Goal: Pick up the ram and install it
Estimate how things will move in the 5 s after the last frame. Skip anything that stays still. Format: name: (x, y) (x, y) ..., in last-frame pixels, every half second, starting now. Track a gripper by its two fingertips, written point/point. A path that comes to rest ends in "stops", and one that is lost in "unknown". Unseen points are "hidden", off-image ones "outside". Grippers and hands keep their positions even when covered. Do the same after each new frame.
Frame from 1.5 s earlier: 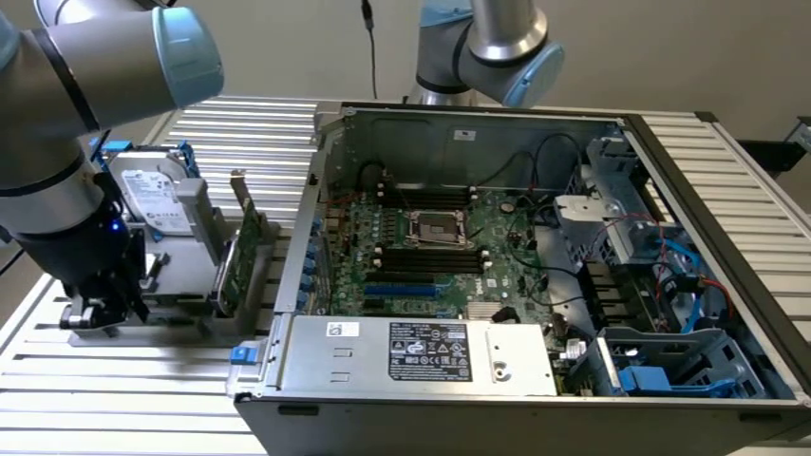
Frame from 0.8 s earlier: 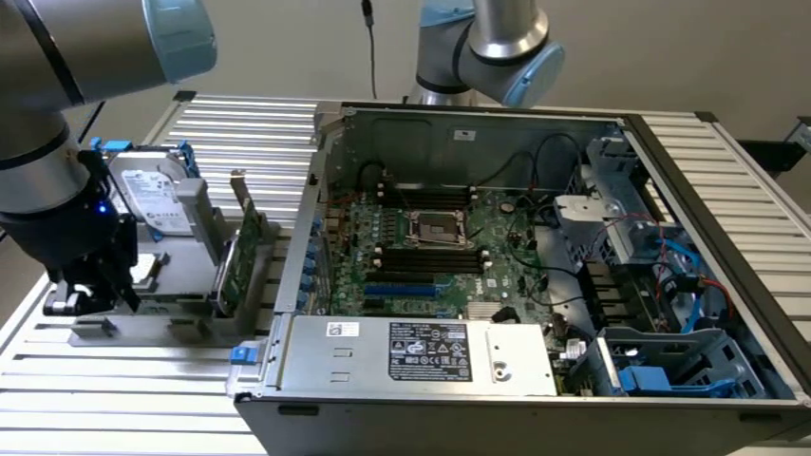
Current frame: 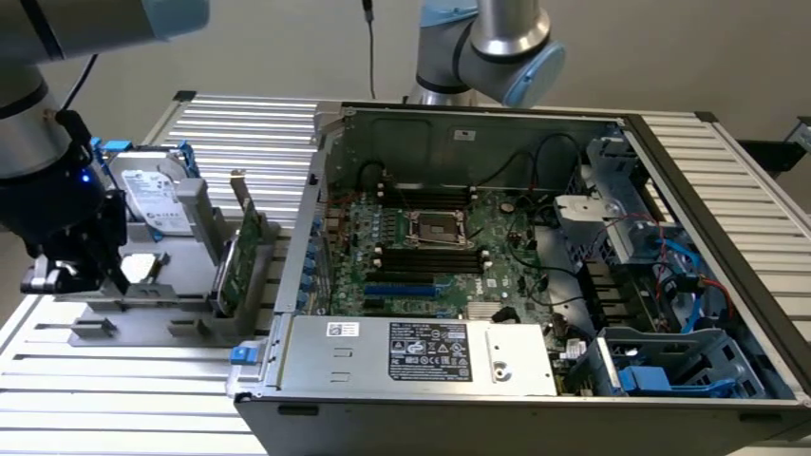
green RAM stick: (117, 293) (121, 281) (125, 269) (129, 258) (134, 246) (145, 236) (155, 227) (166, 217) (179, 208) (196, 201) (220, 198)
gripper: (117, 290)/(115, 293) (117, 279)/(116, 282) (124, 268)/(122, 270) (132, 256)/(131, 259) (142, 246)/(140, 248) (153, 235)/(152, 238) (165, 225)/(164, 227) (177, 214)/(176, 216) (191, 204)/(189, 206) (210, 197)/(209, 199) (236, 193)/(235, 195)

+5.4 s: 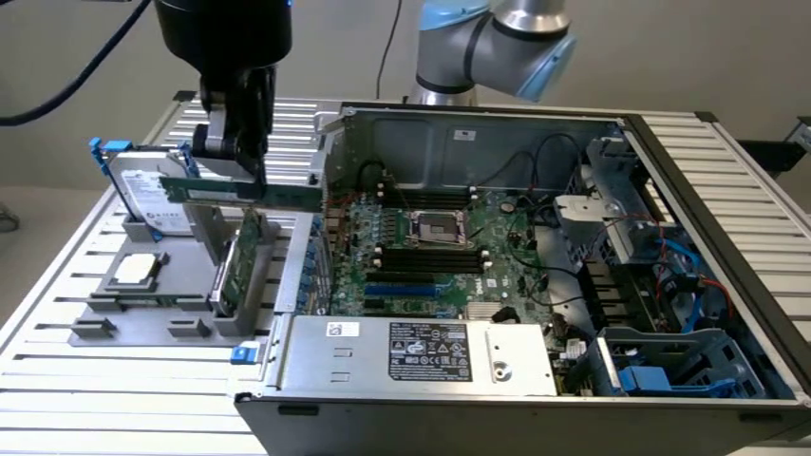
green RAM stick: (242, 195) (269, 194) (297, 193) (324, 192) (351, 190) (378, 187) (394, 183) (411, 179) (427, 175) (444, 171) (447, 169)
gripper: (257, 190)/(256, 193) (284, 189)/(283, 192) (311, 189)/(311, 191) (338, 188)/(338, 191) (364, 187)/(364, 190) (390, 184)/(390, 186) (410, 179)/(410, 181) (426, 174)/(426, 177) (441, 170)/(441, 173) (453, 168)/(454, 170) (459, 165)/(459, 167)

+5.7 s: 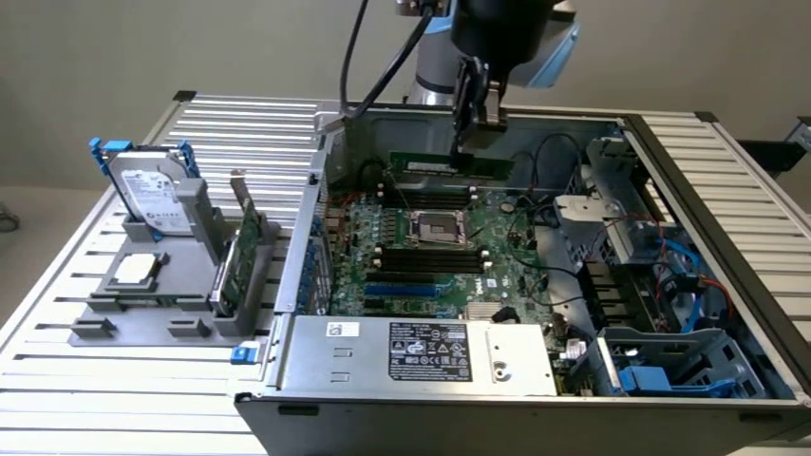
green RAM stick: (451, 166) (450, 167) (449, 168) (447, 170) (446, 172) (446, 172) (446, 172) (444, 179) (442, 185) (441, 191) (439, 198)
gripper: (459, 162)/(459, 164) (458, 161)/(459, 163) (458, 162)/(458, 164) (455, 166)/(456, 168) (454, 167)/(454, 169) (454, 167)/(454, 169) (454, 167)/(454, 169) (452, 170)/(452, 172) (448, 178)/(448, 180) (446, 185)/(447, 187) (446, 192)/(446, 194)

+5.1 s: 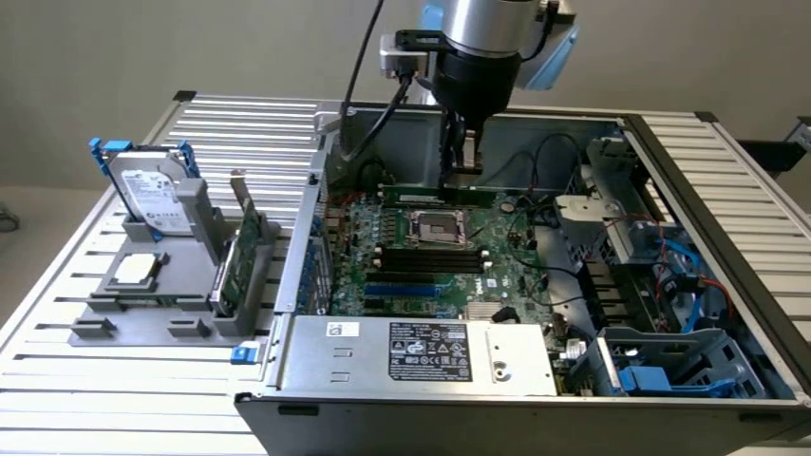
green RAM stick: (438, 199) (438, 205) (437, 212) (437, 217) (436, 223) (435, 229) (435, 234) (434, 239) (434, 245) stops
gripper: (446, 194)/(446, 196) (445, 201)/(445, 203) (444, 208)/(445, 210) (444, 214)/(444, 216) (445, 219)/(445, 221) (444, 224)/(444, 226) (442, 229)/(443, 231) (441, 234)/(441, 236) (440, 239)/(440, 241) stops

